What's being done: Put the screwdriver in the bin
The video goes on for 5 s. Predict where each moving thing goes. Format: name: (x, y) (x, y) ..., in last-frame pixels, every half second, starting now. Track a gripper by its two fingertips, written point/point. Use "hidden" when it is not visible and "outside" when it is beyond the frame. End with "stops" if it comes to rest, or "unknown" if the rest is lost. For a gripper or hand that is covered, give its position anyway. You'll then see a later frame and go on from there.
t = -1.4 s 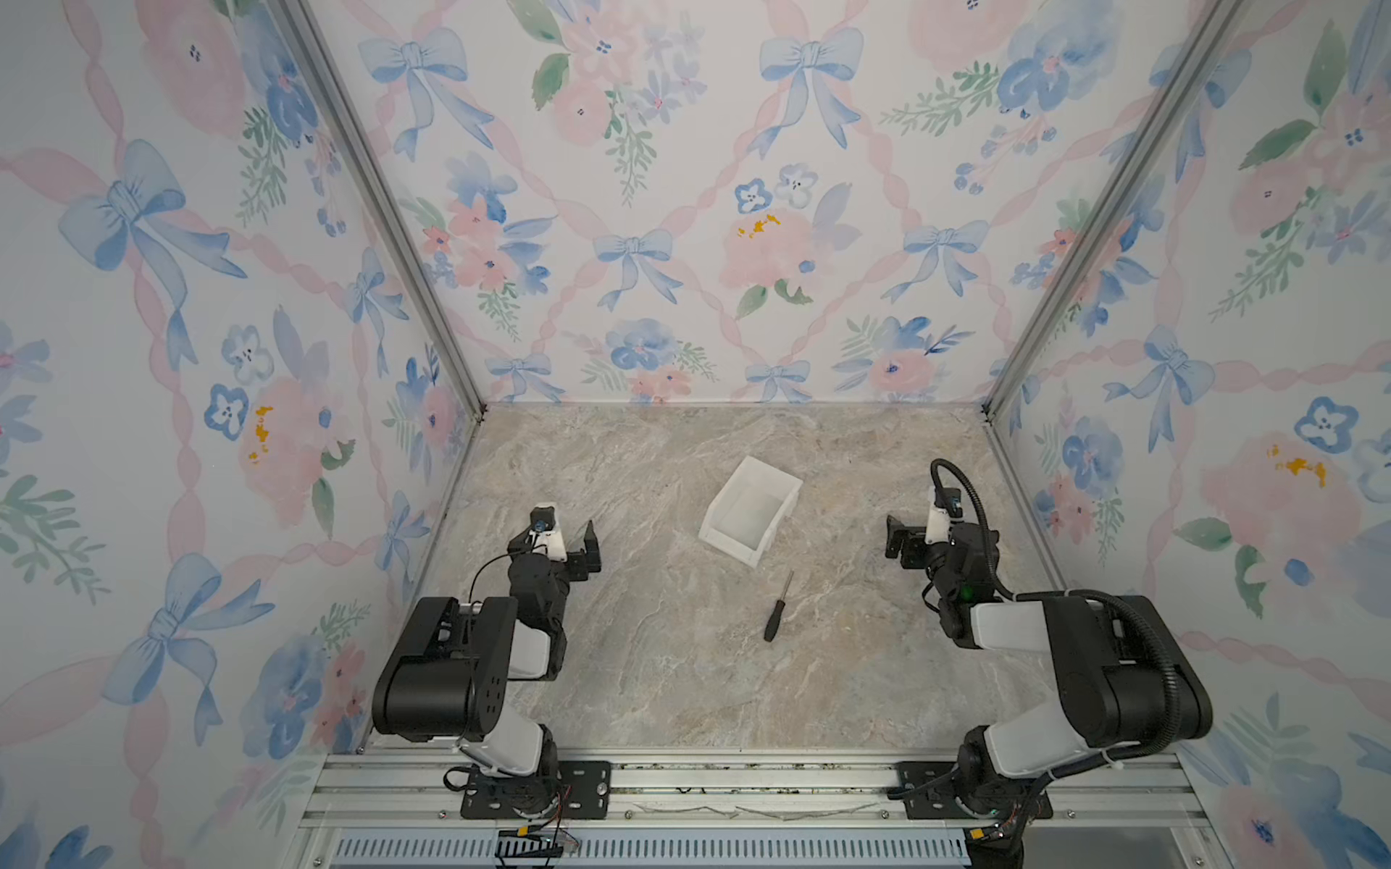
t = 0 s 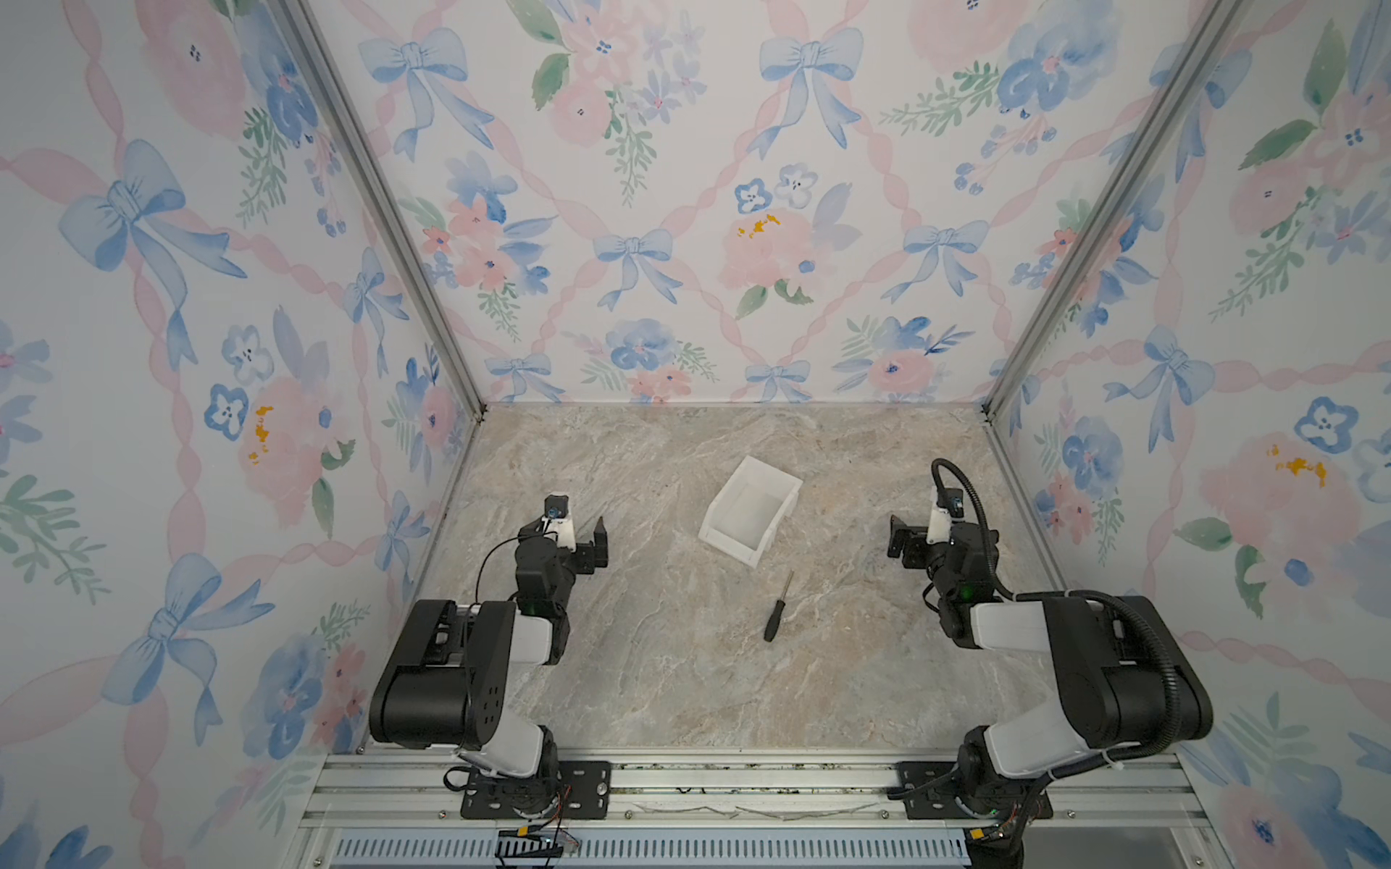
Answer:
black-handled screwdriver: (776, 613) (776, 613) (776, 613) hidden (776, 613) (776, 613) hidden (809, 597) (795, 550) (780, 521) (764, 514)
left gripper: (602, 517)/(554, 517) (608, 501)/(561, 498) (613, 499)/(567, 493) (618, 514)/(573, 503) (619, 515)/(574, 504) (619, 515)/(574, 504) (625, 517)/(579, 506) (633, 521)/(587, 508) (642, 520)/(598, 507) stops
right gripper: (891, 515)/(937, 515) (858, 524)/(905, 523) (809, 571)/(852, 571) (760, 629)/(795, 633) (761, 625)/(789, 629) (764, 622)/(784, 626) (767, 623)/(784, 627) (792, 610)/(809, 610) (786, 558)/(803, 558) (771, 530)/(788, 531) (756, 523)/(772, 524)

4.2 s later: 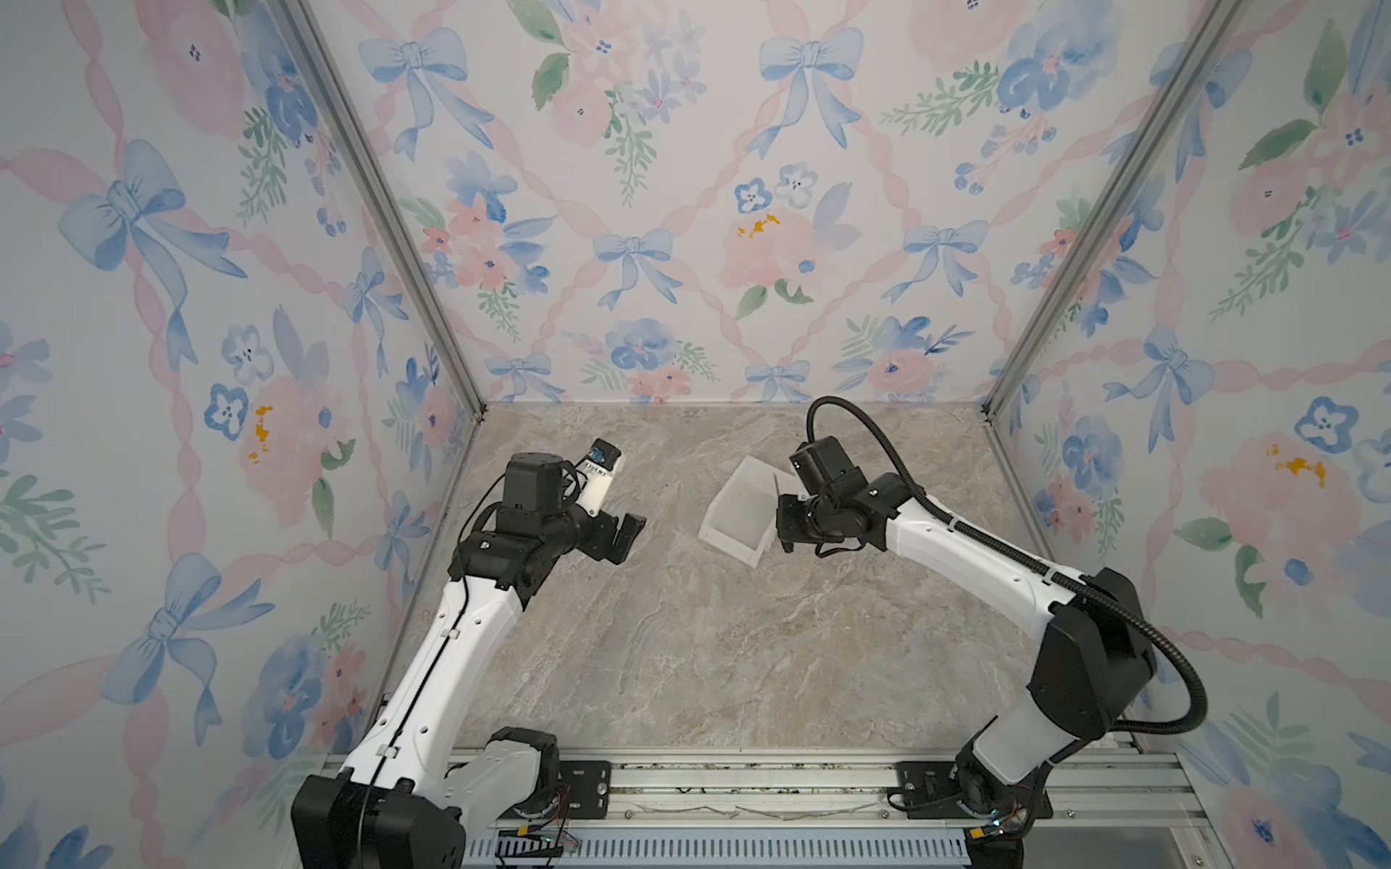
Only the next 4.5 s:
black-handled screwdriver: (789, 526) (774, 519) (758, 511) (755, 516) stops
left gripper: (646, 519)/(602, 506) (646, 519)/(603, 506) (647, 519)/(604, 506) (648, 519)/(604, 506) (648, 519)/(604, 506) (636, 513)/(592, 503) (591, 498)/(543, 499) (597, 538)/(549, 538) (593, 525)/(544, 525) (591, 517)/(541, 517)
right gripper: (780, 534)/(798, 534) (765, 527)/(781, 528) (749, 520)/(765, 522) (745, 522)/(760, 524) (740, 515)/(763, 519) (751, 497)/(786, 501) (848, 486)/(893, 488) (933, 517)/(976, 528) (912, 519)/(957, 526) (900, 519)/(945, 526)

